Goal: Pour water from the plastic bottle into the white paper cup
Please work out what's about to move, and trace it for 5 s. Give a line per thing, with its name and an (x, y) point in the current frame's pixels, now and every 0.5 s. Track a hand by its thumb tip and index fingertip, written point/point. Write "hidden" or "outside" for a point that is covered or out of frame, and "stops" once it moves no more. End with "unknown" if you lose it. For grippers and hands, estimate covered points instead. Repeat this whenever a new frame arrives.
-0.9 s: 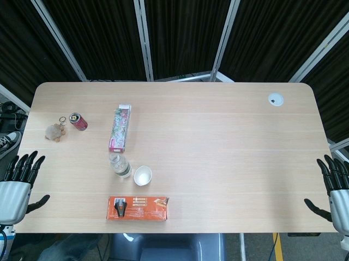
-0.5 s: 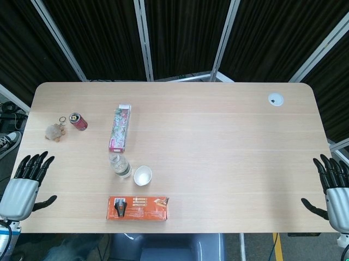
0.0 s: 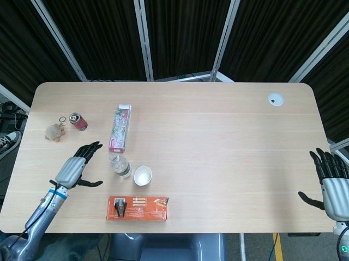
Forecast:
clear plastic water bottle: (121, 165) (121, 165) (121, 165) (122, 165) (118, 159) (110, 153) (111, 155) (113, 157) (115, 156) (113, 154) (112, 152)
left robot hand: (102, 182)/(102, 145) (117, 178)/(117, 142) (126, 178)/(127, 143) (131, 177)/(135, 151) (129, 166)/(130, 158) (114, 162)/(120, 147) (111, 164)/(120, 148) (112, 167)/(124, 149) (115, 167)/(128, 150) (113, 165)/(126, 148) (111, 164)/(125, 147)
right robot hand: (299, 193)/(311, 152) (304, 191)/(316, 151) (304, 190)/(316, 151) (305, 190)/(317, 150) (305, 190)/(317, 151) (304, 190)/(317, 151) (305, 190)/(319, 150) (307, 189)/(321, 150) (309, 189)/(324, 150) stops

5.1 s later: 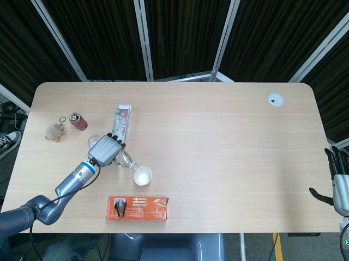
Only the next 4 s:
clear plastic water bottle: (111, 152) (110, 151) (111, 151) (111, 151) (114, 153) (119, 153) (121, 153) (122, 156) (122, 158)
left robot hand: (111, 164)/(125, 146) (110, 163)/(124, 146) (111, 162)/(126, 146) (111, 162)/(126, 146) (116, 164)/(127, 148) (129, 159)/(130, 150) (132, 159)/(132, 150) (132, 164)/(133, 145) (127, 167)/(126, 136)

